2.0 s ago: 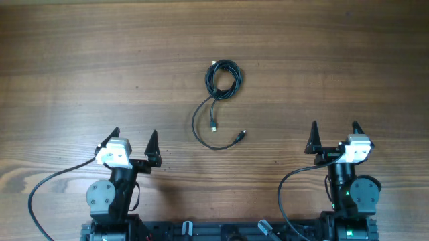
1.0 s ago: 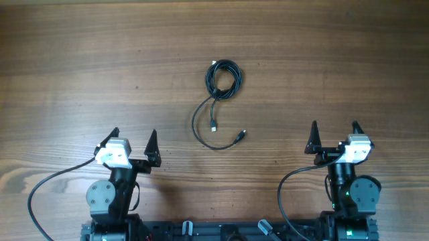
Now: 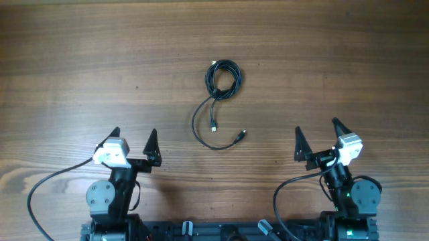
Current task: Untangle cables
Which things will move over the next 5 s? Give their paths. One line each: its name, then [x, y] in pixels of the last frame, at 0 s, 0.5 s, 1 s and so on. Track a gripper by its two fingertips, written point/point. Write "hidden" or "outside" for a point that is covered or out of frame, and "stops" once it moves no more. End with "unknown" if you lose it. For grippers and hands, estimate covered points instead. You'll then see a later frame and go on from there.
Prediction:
long black cable: [223, 79] [223, 79] [223, 79] [223, 79] [223, 79] [225, 78] [232, 69] [236, 52] [251, 57] [251, 53] [237, 43]
short black USB cable: [217, 113] [217, 113] [217, 113] [217, 113] [217, 113] [221, 113] [232, 107] [227, 90] [237, 91] [232, 88] [217, 81]
robot's left gripper: [119, 128]/[153, 130] [128, 99]/[160, 101] [158, 45]/[188, 45] [184, 60]/[210, 59] [203, 74]/[220, 73] [214, 76]/[221, 76] [223, 67]/[223, 66] [228, 59]/[228, 58] [249, 71]/[249, 70] [248, 65]/[248, 64] [234, 54]/[234, 54]
robot's right gripper: [298, 127]/[333, 119] [291, 113]/[324, 100] [290, 81]/[320, 75] [284, 77]/[310, 85] [284, 79]/[309, 87] [284, 79]/[309, 87] [284, 74]/[309, 84] [279, 62]/[299, 71] [270, 63]/[292, 71] [268, 63]/[286, 70] [267, 53]/[274, 60]

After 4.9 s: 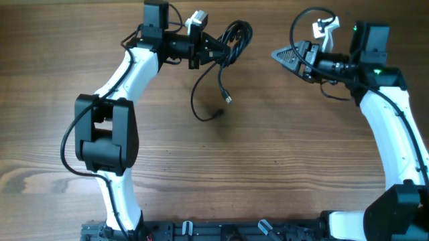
long black cable: [235, 42] [245, 47] [246, 50] [247, 54] [252, 59] [258, 64] [246, 65] [236, 78] [237, 79] [236, 80] [234, 89]
short black USB cable: [215, 80] [226, 85] [229, 89] [231, 94] [255, 93] [278, 92] [281, 87] [254, 74] [249, 70] [250, 72] [247, 76]
robot's left gripper: [229, 52]/[229, 52] [238, 56]/[238, 56] [244, 60]/[244, 60] [248, 62]/[248, 62] [257, 67]/[257, 67] [233, 54]/[233, 54] [219, 58]/[219, 57] [224, 72]/[224, 71] [228, 61]/[228, 61] [223, 81]/[227, 69] [192, 92]/[221, 84]
robot's right gripper: [272, 55]/[281, 62] [262, 50]/[269, 57] [261, 49]/[268, 57] [248, 54]/[252, 58] [281, 72]/[281, 72] [334, 96]/[335, 97] [334, 86]/[338, 89] [282, 72]/[299, 79] [271, 78]/[287, 85] [267, 78]/[283, 86] [267, 78]/[283, 86]

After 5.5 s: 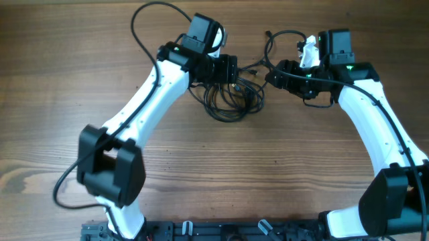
long black cable: [231, 98] [231, 98] [231, 98] [231, 96] [230, 89] [229, 83] [235, 88] [237, 93] [230, 104] [235, 107] [234, 111]
short black USB cable: [244, 80] [244, 80] [244, 80] [243, 78] [239, 73] [236, 67] [239, 72] [240, 78] [233, 94] [238, 98] [240, 101]
robot's left gripper: [215, 73]/[238, 73] [227, 88]/[242, 86] [229, 88]/[238, 87] [230, 83]/[230, 83] [236, 43]/[236, 43] [222, 39]/[222, 38] [228, 43]/[228, 43] [237, 48]/[237, 48] [223, 75]/[223, 75] [227, 91]/[227, 90] [229, 90]/[229, 90]
robot's right gripper: [267, 78]/[284, 86] [267, 79]/[284, 86] [267, 79]/[285, 87] [267, 78]/[285, 86] [267, 78]/[285, 85] [256, 72]/[269, 78] [253, 68]/[259, 73] [251, 69]/[256, 73] [256, 74]/[266, 81] [263, 91]/[273, 98] [262, 103]/[270, 107]

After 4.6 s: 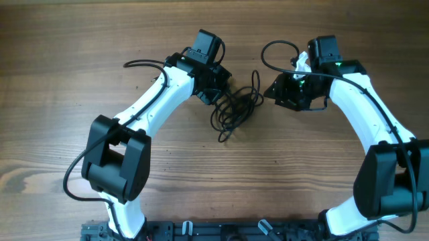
long black cable: [236, 108] [233, 111] [235, 114] [249, 112] [241, 101] [258, 86] [260, 90] [263, 94] [263, 95] [257, 94] [235, 94]
short black USB cable: [239, 99] [240, 102] [242, 103] [246, 97] [249, 85] [262, 68] [263, 71] [264, 73] [262, 70] [258, 67] [250, 79]
robot's left gripper: [227, 90]/[227, 90] [229, 90]/[229, 90] [217, 99]/[239, 76] [210, 65]/[235, 54] [226, 63]/[247, 64] [226, 63]/[247, 68] [203, 71]/[222, 78] [247, 74]/[253, 79] [249, 60]/[249, 61] [222, 42]/[222, 42] [217, 37]/[217, 37]
robot's right gripper: [266, 95]/[276, 102] [258, 103]/[266, 107] [262, 115]/[262, 115] [275, 80]/[275, 80] [270, 48]/[270, 48] [276, 35]/[276, 35] [277, 36]/[277, 36] [277, 38]/[277, 38] [285, 42]/[285, 42] [285, 47]/[285, 47] [288, 49]/[288, 49]

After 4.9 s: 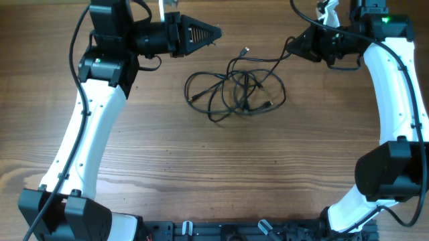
long black cable: [235, 94] [235, 94] [244, 101] [258, 90] [271, 80] [275, 78] stops
short black USB cable: [251, 78] [245, 83] [257, 71] [267, 55] [266, 72] [254, 103] [249, 86] [263, 96] [262, 109] [258, 121] [248, 123]
robot's left gripper: [219, 34]/[219, 34] [178, 54]/[179, 53] [172, 53]/[174, 52] [171, 54]/[174, 52] [171, 54]/[174, 52] [169, 54]/[173, 52] [169, 54]/[173, 52] [169, 54]/[173, 52] [169, 57]/[172, 55] [168, 57]/[172, 55] [186, 66]/[193, 64]
robot's right gripper: [288, 48]/[288, 49] [268, 61]/[268, 61] [283, 29]/[283, 29] outside [269, 42]/[269, 42] [223, 86]/[223, 86] [250, 47]/[251, 47] [277, 67]/[278, 67] [274, 97]/[275, 97] [218, 96]/[236, 91] [248, 69]/[277, 69]

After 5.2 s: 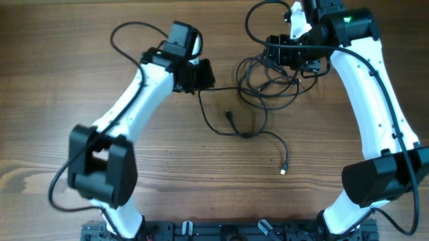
short black USB cable: [243, 123] [242, 120] [240, 118] [238, 118] [236, 117] [233, 117] [298, 72] [394, 46] [413, 70] [414, 82] [414, 82]
robot's left gripper: [203, 82]/[213, 79] [193, 94]/[205, 94] [150, 98]/[160, 98] [130, 81]/[147, 72] [127, 83]/[152, 68] [114, 83]/[139, 66] [114, 83]/[139, 66] [114, 86]/[140, 68] [117, 87]/[141, 69] [117, 87]/[141, 69] [128, 86]/[147, 71]
robot's right gripper: [261, 61]/[290, 64] [260, 62]/[288, 64] [250, 64]/[278, 65] [197, 111]/[217, 102] [184, 115]/[190, 111] [186, 114]/[187, 114] [273, 25]/[273, 25] outside outside outside [417, 6]/outside

